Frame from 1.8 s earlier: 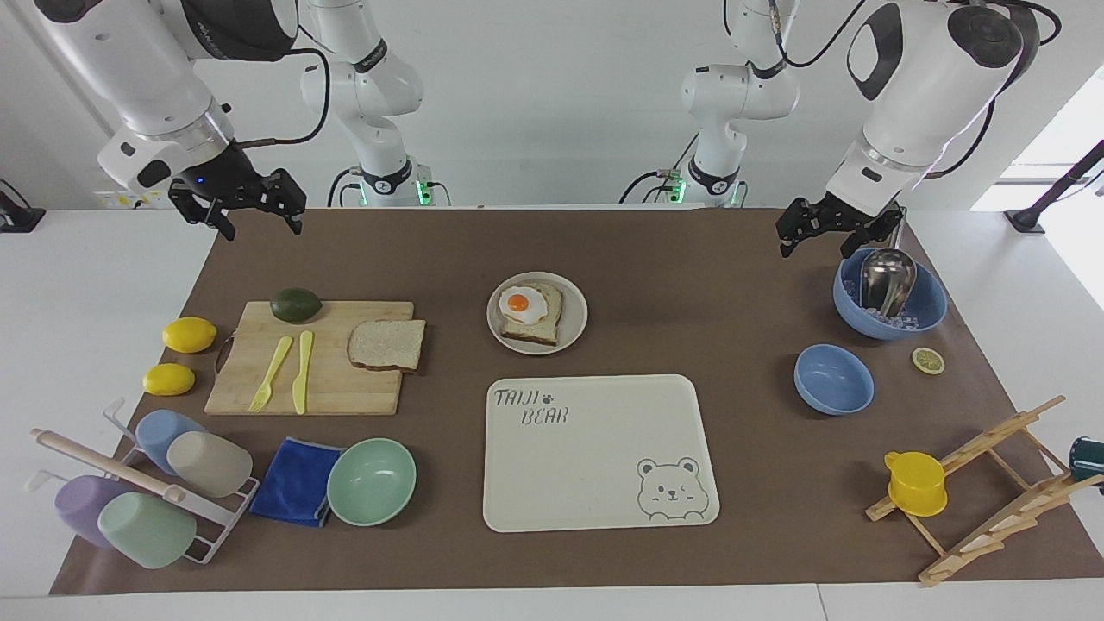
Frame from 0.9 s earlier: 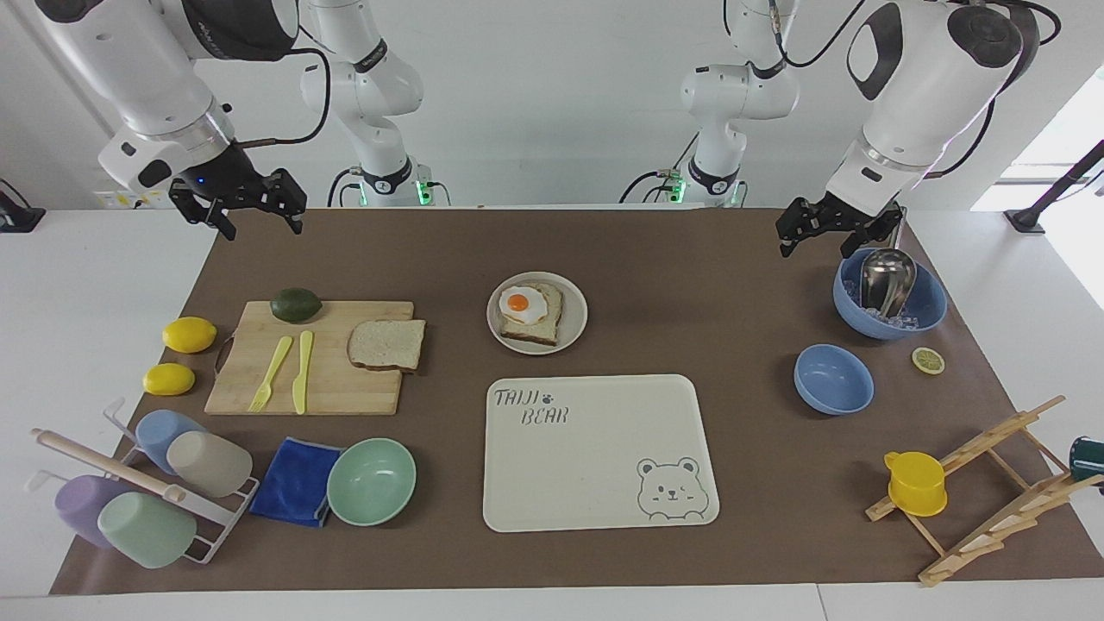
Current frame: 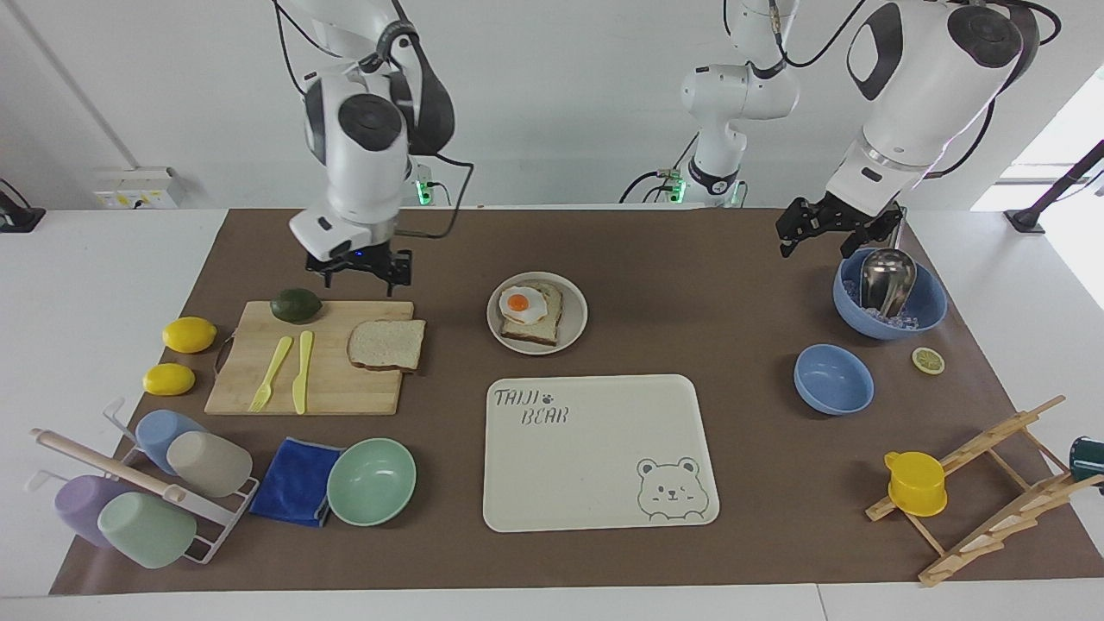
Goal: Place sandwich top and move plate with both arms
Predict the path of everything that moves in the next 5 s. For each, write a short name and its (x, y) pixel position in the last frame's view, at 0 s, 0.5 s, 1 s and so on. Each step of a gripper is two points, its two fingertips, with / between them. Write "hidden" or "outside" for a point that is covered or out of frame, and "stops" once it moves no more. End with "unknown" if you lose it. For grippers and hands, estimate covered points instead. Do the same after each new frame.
plain bread slice: (386, 345) (386, 345) (385, 345) (385, 345) (385, 342) (385, 335) (467, 221) (507, 252) (511, 283) (517, 295) (525, 300)
robot's right gripper: (325, 282)/(382, 291) (419, 339)/(463, 352) (401, 346)/(444, 360) (390, 339)/(432, 353) (393, 338)/(411, 345) (410, 300)/(414, 302) (471, 207)/(474, 210) (508, 234)/(513, 235) (511, 268)/(515, 270) (519, 285)/(523, 286) (530, 287)/(543, 289)

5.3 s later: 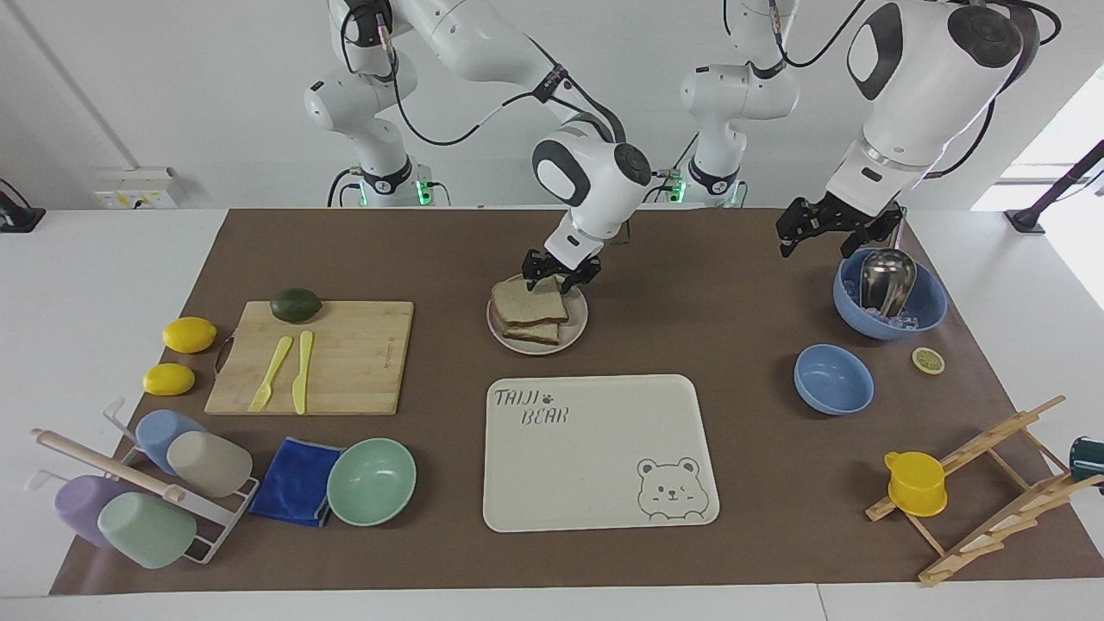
robot's left gripper: (788, 252)/(845, 252) (788, 252)/(845, 252) (788, 252)/(845, 252) (788, 252)/(845, 252) (788, 252)/(845, 252) (788, 252)/(845, 252) (788, 252)/(845, 252) (788, 252)/(845, 252) (786, 248)/(843, 248) (789, 241)/(846, 241) (759, 258)/(814, 260)
robot's right gripper: (531, 288)/(561, 291) (510, 290)/(556, 294) (368, 263)/(423, 272) (286, 229)/(347, 234) (281, 246)/(342, 247) (261, 248)/(322, 249) (256, 250)/(317, 250) (243, 256)/(304, 257) stops

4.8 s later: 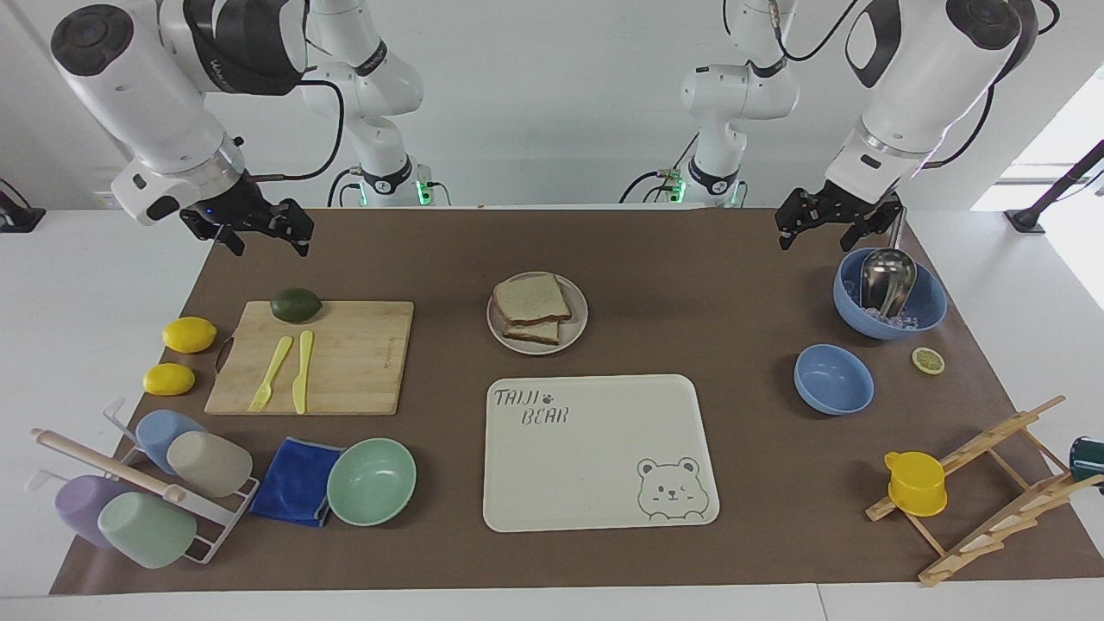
plain bread slice: (531, 300) (531, 300) (531, 300) (531, 300) (531, 300) (531, 300) (531, 300) (534, 300) (544, 311) (561, 339) (576, 377)
round white plate: (536, 312) (536, 312) (536, 312) (536, 312) (536, 312) (536, 312) (536, 312) (538, 313) (550, 324) (570, 350) (586, 388)
bread slice with fried egg: (530, 314) (530, 314) (530, 314) (530, 314) (530, 314) (530, 314) (530, 314) (532, 315) (544, 327) (564, 355) (581, 394)
robot's left gripper: (787, 244)/(844, 245) (690, 277)/(741, 282) (612, 298)/(657, 305) (587, 298)/(629, 303) (576, 298)/(605, 300) (564, 303)/(589, 304) (570, 306)/(586, 306) (576, 309)/(580, 309) (590, 315)/(592, 315) (618, 335)/(620, 334) (634, 370)/(637, 369)

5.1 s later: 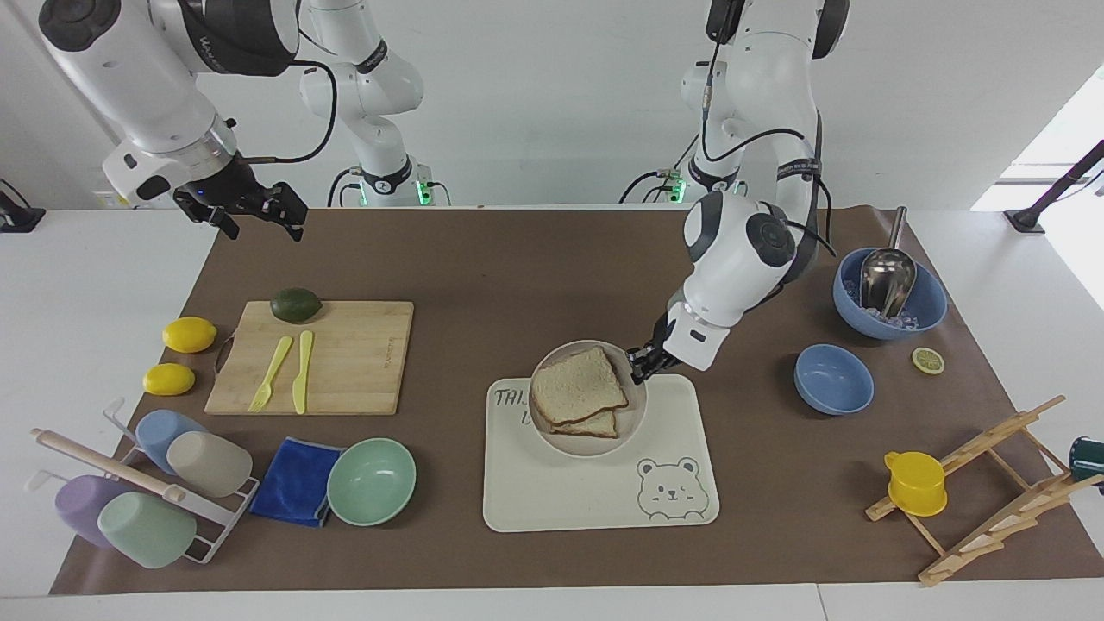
plain bread slice: (578, 386) (587, 411) (591, 422) stops
round white plate: (588, 398) (595, 422) (598, 434) stops
bread slice with fried egg: (583, 404) (590, 428) (593, 440) stops
robot's left gripper: (637, 380)/(640, 380) (647, 409)/(649, 408) (650, 421)/(653, 421) (647, 426)/(665, 425) (674, 425)/(716, 420) (748, 368)/(797, 362) (778, 298)/(831, 292) (778, 227)/(832, 225) (777, 232)/(831, 229) stops

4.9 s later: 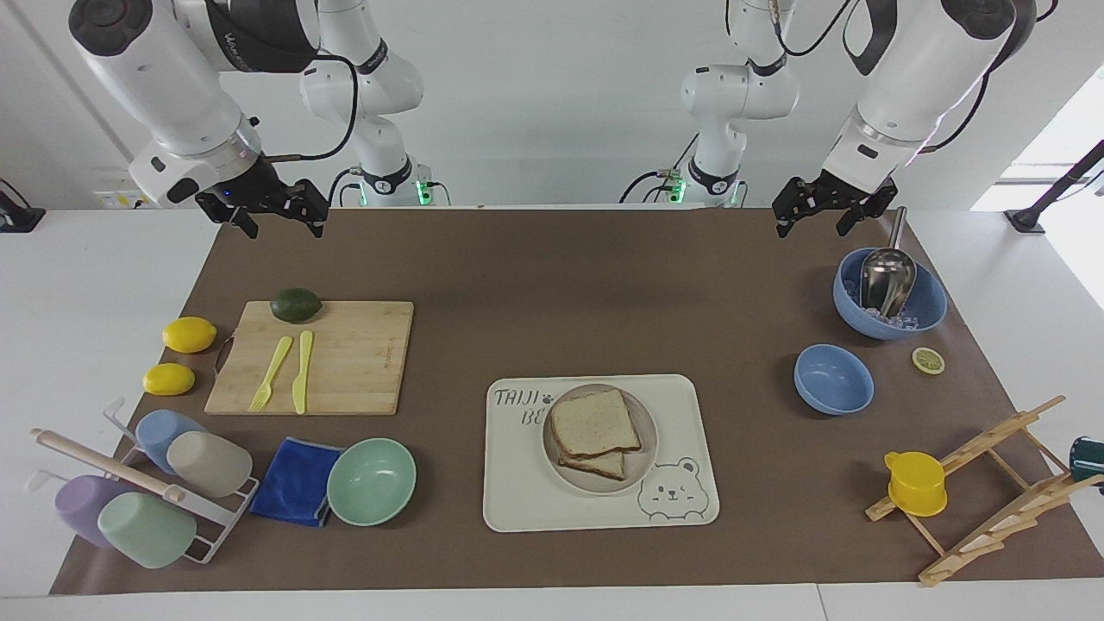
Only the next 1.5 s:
robot's right gripper: (256, 233)/(317, 233) (287, 232)/(348, 230) (290, 230)/(351, 232) (277, 234)/(337, 238)

